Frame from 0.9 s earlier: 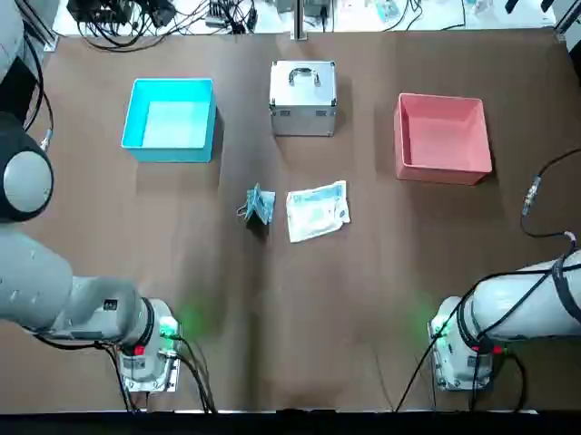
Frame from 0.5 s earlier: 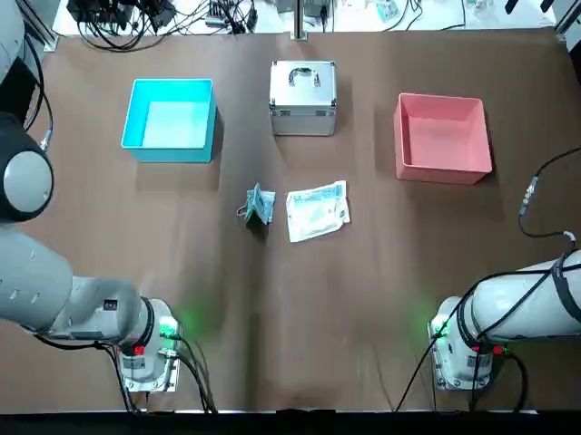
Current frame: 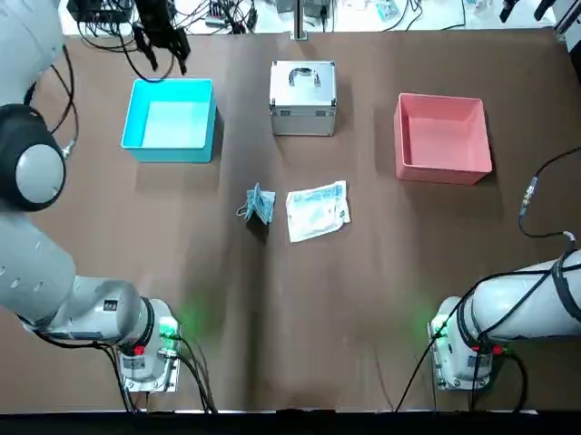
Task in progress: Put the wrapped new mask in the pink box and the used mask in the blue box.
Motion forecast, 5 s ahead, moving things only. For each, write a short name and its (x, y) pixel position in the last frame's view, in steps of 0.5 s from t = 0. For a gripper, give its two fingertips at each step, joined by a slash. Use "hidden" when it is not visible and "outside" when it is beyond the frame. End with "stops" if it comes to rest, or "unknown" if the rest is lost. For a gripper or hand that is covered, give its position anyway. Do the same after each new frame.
crumpled blue used mask: (260, 205) (260, 205) (260, 205) (259, 204) (250, 184) (242, 165) (224, 133) (189, 97) (182, 102) (187, 129) (186, 130)
new mask in white wrapper: (318, 211) (318, 211) (318, 211) (318, 211) (317, 212) (316, 212) (316, 213) (336, 191) (396, 129) (443, 111) (439, 138)
left gripper: (155, 70)/(184, 73) (186, 117)/(213, 119) (217, 165)/(241, 165) (245, 208)/(267, 206) (240, 188)/(256, 186) (234, 167)/(245, 165) (220, 136)/(227, 134) (183, 100)/(190, 98) (173, 101)/(181, 99) (163, 101)/(179, 100) (129, 53)/(159, 54)
right gripper: (503, 22)/(537, 20) (452, 63)/(483, 65) (402, 103)/(429, 110) (354, 143)/(378, 154) (345, 168)/(366, 174) (336, 194)/(354, 195) (332, 211)/(344, 208) (356, 183)/(360, 183) (419, 116)/(423, 116) (466, 104)/(470, 104) (461, 130)/(466, 132)

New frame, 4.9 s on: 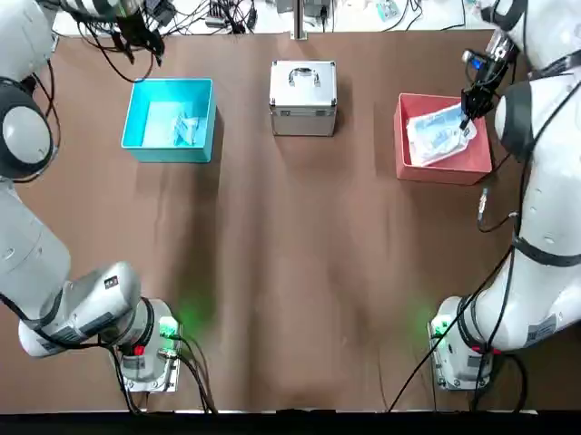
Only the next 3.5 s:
new mask in white wrapper: (440, 134) (436, 149) stops
left gripper: (133, 63)/(160, 65) (121, 26)/(155, 26) (103, 32)/(137, 32) (99, 27)/(135, 27) stops
right gripper: (462, 127)/(466, 128) (459, 138)/(466, 141) (458, 107)/(478, 114) (465, 71)/(488, 79) (477, 45)/(503, 51) (488, 18)/(518, 22) (498, 7)/(530, 10) (507, 12)/(541, 12)

